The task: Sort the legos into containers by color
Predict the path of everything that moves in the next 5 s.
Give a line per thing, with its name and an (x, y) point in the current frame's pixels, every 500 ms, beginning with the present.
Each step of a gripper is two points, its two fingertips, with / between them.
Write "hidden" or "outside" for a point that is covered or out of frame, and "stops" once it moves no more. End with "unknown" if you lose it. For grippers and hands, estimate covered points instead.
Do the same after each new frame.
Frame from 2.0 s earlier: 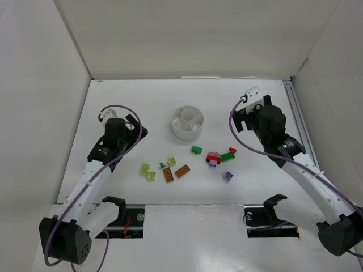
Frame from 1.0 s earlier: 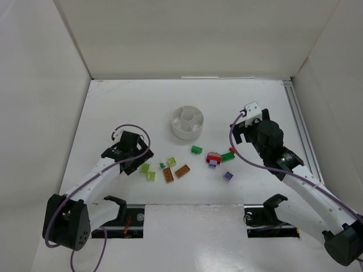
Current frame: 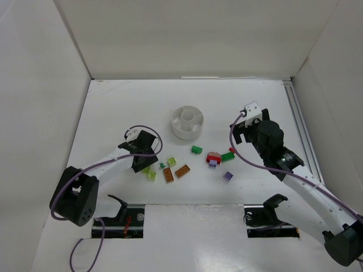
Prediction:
long lime green brick: (146, 168) (149, 167) (161, 134) hidden hidden (178, 117) stops
robot's left gripper: (143, 167)/(153, 162) (147, 169)/(152, 167) (157, 137)/(162, 134) (172, 103)/(177, 101) (171, 105)/(177, 104) (173, 112)/(180, 110) (168, 111)/(185, 106) (144, 143)/(163, 133) (136, 155)/(153, 141) (133, 157)/(151, 145) (132, 160)/(148, 147)
robot's right gripper: (235, 127)/(255, 117) (235, 129)/(255, 120) (236, 128)/(257, 120) (244, 125)/(266, 118) (244, 126)/(265, 119) (244, 126)/(265, 119) (240, 128)/(261, 119) (193, 153)/(201, 135) (168, 159)/(179, 145) (163, 163)/(175, 152) (167, 163)/(177, 155)

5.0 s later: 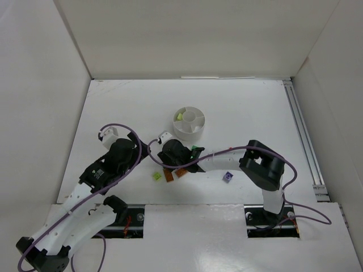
robot's left gripper: (132, 160)/(148, 147) (133, 159)/(149, 146) (137, 156)/(154, 143) (140, 155)/(157, 144) (141, 156)/(158, 145) (144, 167)/(161, 157) (147, 180)/(162, 170) (147, 184)/(160, 175) (153, 179)/(158, 176) (162, 120)/(167, 117) (174, 107)/(179, 106)
robot's right gripper: (167, 163)/(176, 155) (170, 151)/(174, 146) (169, 109)/(174, 104) (176, 112)/(179, 106) (175, 117)/(180, 108) (182, 113)/(192, 100) (214, 121)/(229, 110) (219, 123)/(234, 112) (220, 125)/(235, 115) (236, 126)/(255, 116) (247, 122)/(268, 114)

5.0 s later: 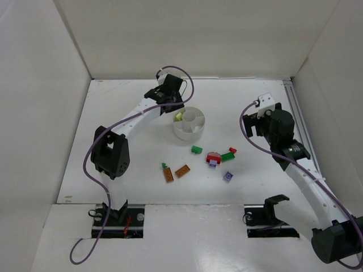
flat brown brick: (182, 171) (182, 171) (182, 171) (182, 171) (182, 171) (182, 171) hidden hidden (184, 169) (185, 146) (185, 122)
robot's left gripper: (174, 108)/(179, 106) (178, 112)/(185, 110) (176, 114)/(189, 111) (157, 123)/(177, 117) (147, 154)/(165, 146) (144, 156)/(162, 147) (143, 156)/(162, 147) (143, 155)/(161, 146) (144, 156)/(162, 147) (142, 154)/(160, 145) (146, 152)/(164, 143)
robot's right gripper: (247, 122)/(268, 114) (247, 125)/(267, 117) (247, 126)/(267, 118) (216, 143)/(229, 127) (192, 179)/(192, 160) (182, 177)/(180, 158) (176, 175)/(174, 166) (180, 177)/(178, 166) (183, 174)/(182, 168) (193, 125)/(195, 119) (186, 112)/(188, 106)

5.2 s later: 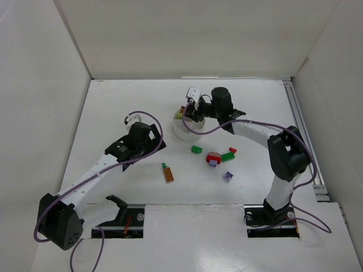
flat brown brick: (185, 111) (185, 110) (188, 113) (190, 116) (190, 119) (189, 119) (189, 119) (189, 119) (189, 119) hidden hidden
robot's left gripper: (146, 152)/(164, 143) (147, 153)/(165, 144) (147, 153)/(165, 144) (148, 155)/(166, 146) (155, 170)/(173, 162) (160, 176)/(175, 169) (164, 173)/(172, 169) (167, 171)/(172, 169) (173, 125)/(178, 122) (175, 102)/(181, 100) (183, 106)/(189, 104)
robot's right gripper: (183, 114)/(185, 108) (182, 112)/(184, 106) (184, 115)/(186, 109) (185, 119)/(188, 109) (207, 109)/(222, 93) (234, 123)/(254, 114) (237, 126)/(258, 117) (239, 125)/(260, 117) (241, 127)/(262, 119) (244, 127)/(266, 120) (247, 127)/(269, 120)

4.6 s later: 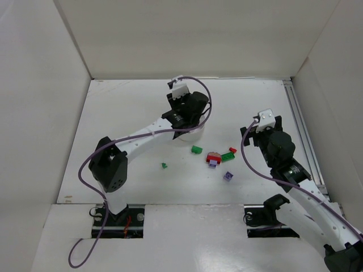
robot's left gripper: (176, 101)/(182, 99) (183, 106)/(189, 104) (185, 107)/(191, 105) (178, 113)/(194, 108) (161, 149)/(180, 143) (154, 174)/(171, 168) (161, 167)/(166, 165) (167, 159)/(169, 158) (175, 120)/(177, 119) (178, 122)/(183, 121) (179, 130)/(197, 131)
robot's right gripper: (245, 127)/(266, 120) (247, 127)/(269, 120) (247, 127)/(269, 121) (248, 127)/(270, 121) (235, 138)/(253, 127) (236, 139)/(254, 128) (236, 139)/(254, 128) (234, 139)/(252, 128) (239, 134)/(258, 124) (241, 133)/(261, 124) (242, 132)/(262, 123)

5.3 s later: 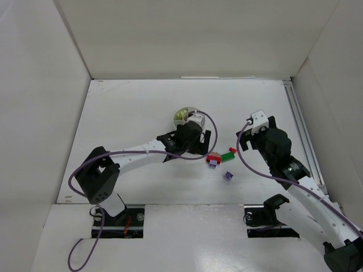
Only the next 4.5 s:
robot's left gripper: (189, 143)/(207, 147) (189, 148)/(204, 153) (194, 148)/(202, 150) (190, 129)/(199, 130) (181, 124)/(189, 127) (177, 121)/(185, 124) (177, 123)/(188, 129) (174, 117)/(193, 125) (168, 136)/(186, 140) (165, 143)/(183, 147)
robot's right gripper: (241, 133)/(261, 123) (240, 133)/(260, 124) (240, 133)/(260, 124) (240, 133)/(260, 124) (240, 133)/(260, 124) (240, 134)/(260, 124) (240, 134)/(260, 124) (239, 136)/(259, 127) (231, 153)/(248, 152) (226, 156)/(240, 161)

